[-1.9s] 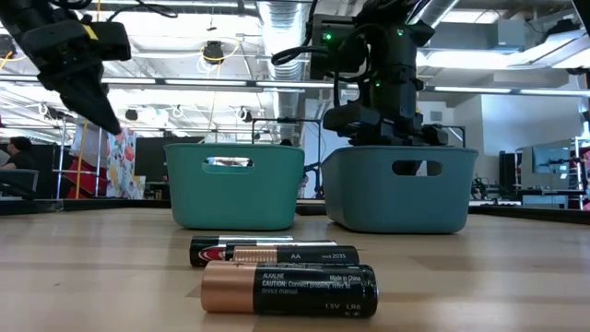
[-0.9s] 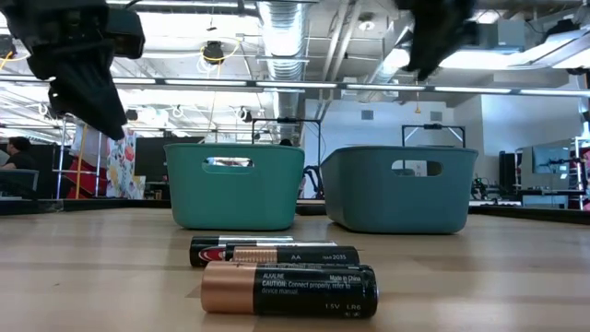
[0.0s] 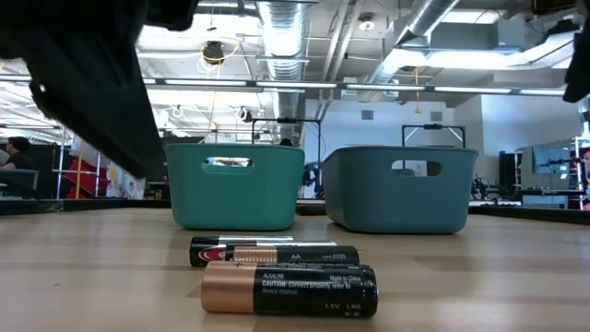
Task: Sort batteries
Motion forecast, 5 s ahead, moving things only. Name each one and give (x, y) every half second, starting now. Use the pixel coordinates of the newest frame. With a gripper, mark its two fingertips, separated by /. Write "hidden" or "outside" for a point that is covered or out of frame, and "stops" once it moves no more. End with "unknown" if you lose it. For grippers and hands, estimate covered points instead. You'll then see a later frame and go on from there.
silver and black Energizer battery: (242, 251) (242, 251) (242, 251) (242, 251) (229, 240) (189, 168) (235, 62) hidden hidden hidden hidden
robot's left gripper: (146, 170)/(149, 154) (172, 222)/(162, 225) (204, 250)/(193, 265) (203, 275)/(192, 295) (178, 295)/(173, 302) (166, 165)/(162, 165) (236, 72)/(237, 70) (248, 157)/(249, 156) (244, 190)/(246, 190) (243, 191)/(248, 189) (240, 191)/(251, 189)
robot's right gripper: (570, 85)/(569, 101) (587, 88)/(583, 104) (581, 88)/(576, 104) (581, 89)/(576, 105) (581, 89)/(576, 104) (579, 89)/(575, 105) (560, 86)/(565, 102) (552, 85)/(565, 103) (532, 96)/(550, 111) stops

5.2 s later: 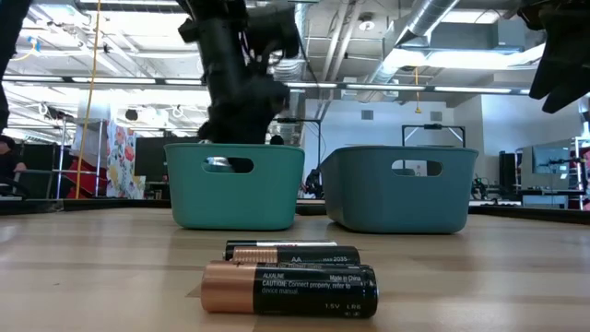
silver and black Energizer battery: (280, 256) (280, 256) (280, 256) (280, 256) (280, 256) (280, 256) (280, 256) (280, 256) (280, 256) (281, 252) (305, 246)
robot's left gripper: (246, 182)/(258, 177) (257, 93)/(271, 77) (212, 54)/(230, 25) (199, 134)/(205, 110) (222, 217)/(231, 215) (228, 213)/(229, 216) (245, 212)/(245, 218) (266, 204)/(272, 204) (260, 219)/(263, 222) (241, 240)/(243, 252) (277, 217)/(279, 229)

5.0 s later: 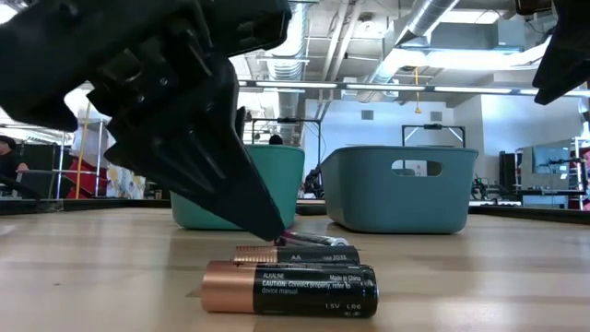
silver and black Energizer battery: (305, 246) (340, 243) (364, 240) (439, 246) (439, 246) (439, 246) (439, 246) (434, 224) (422, 169) (410, 113) hidden
green plastic basket: (234, 186) (246, 187) (257, 187) stops
robot's left gripper: (277, 217)/(279, 229) (311, 230)/(311, 240) (342, 223)/(333, 232) (387, 252)/(379, 261) (385, 222)/(390, 224) (378, 142)/(397, 124) (409, 166)/(446, 154) (411, 247)/(456, 261) (416, 262)/(423, 266) (431, 152)/(433, 150) (300, 94)/(300, 93)
robot's right gripper: (537, 89)/(540, 103) (537, 87)/(539, 103) (537, 86)/(542, 103) (536, 84)/(542, 102) (554, 81)/(558, 100) outside/(588, 96) outside/(588, 97) outside/(588, 96) outside/(588, 96) (588, 76)/(588, 97) (572, 82)/(580, 101)

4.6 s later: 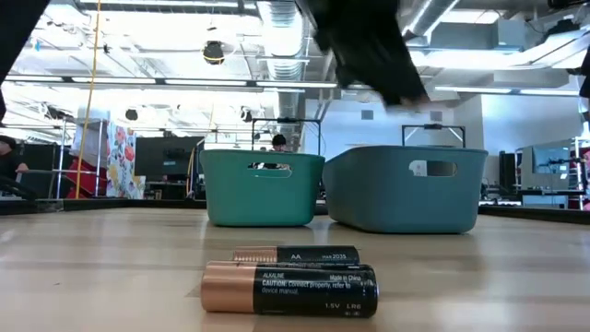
robot's left gripper: (423, 106)/(424, 102) (274, 121)/(273, 121) (251, 177)/(251, 177) (255, 196)/(256, 197) (255, 201)/(256, 202) (250, 139)/(253, 136) (232, 75)/(235, 66) (223, 98)/(225, 83) (268, 160)/(273, 151) (288, 161)/(293, 153) (304, 172)/(322, 155)
robot's right gripper: (588, 76)/(588, 97) (566, 84)/(576, 102) (511, 98)/(529, 113) (485, 103)/(506, 117) (477, 105)/(498, 118) (481, 105)/(498, 117) (521, 101)/(528, 112) (533, 100)/(533, 110) outside outside outside

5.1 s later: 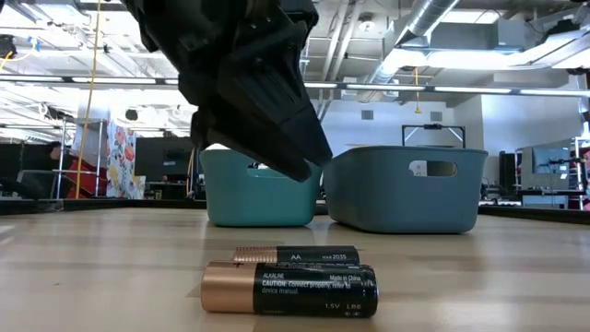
copper and black Duracell battery: (296, 263) (296, 263) (296, 263) (295, 264) (295, 262) (309, 207) (332, 132) (357, 108) hidden hidden hidden
copper and black Duracell battery: (289, 290) (289, 290) (289, 290) (300, 300) (331, 315) (348, 320) stops
robot's left gripper: (308, 172)/(325, 156) (338, 136)/(354, 121) (311, 202)/(329, 200) (283, 250)/(292, 262) (277, 282)/(280, 306) (287, 273)/(288, 279) (340, 119)/(344, 117) (365, 101)/(368, 100) (368, 135)/(368, 134) (374, 181)/(372, 182) (366, 191)/(363, 193)
robot's right gripper: outside outside outside outside outside outside outside outside (559, 111)/(576, 124) (530, 117)/(550, 128) (529, 116)/(549, 128)

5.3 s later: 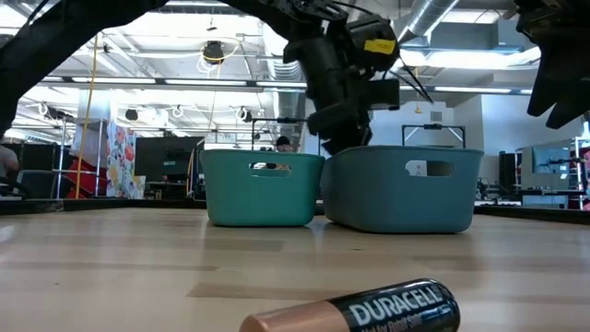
robot's left gripper: (368, 188)/(364, 189) (380, 112)/(385, 106) (337, 71)/(344, 62) (251, 37)/(265, 9) (219, 53)/(242, 21) (236, 12)/outside outside outside outside outside (433, 21)/outside
robot's right gripper: (530, 117)/(550, 128) (532, 117)/(548, 127) (538, 118)/(548, 126) (538, 114)/(540, 122) (538, 112)/(540, 121) (553, 107)/(556, 120) (588, 88)/outside outside outside outside outside

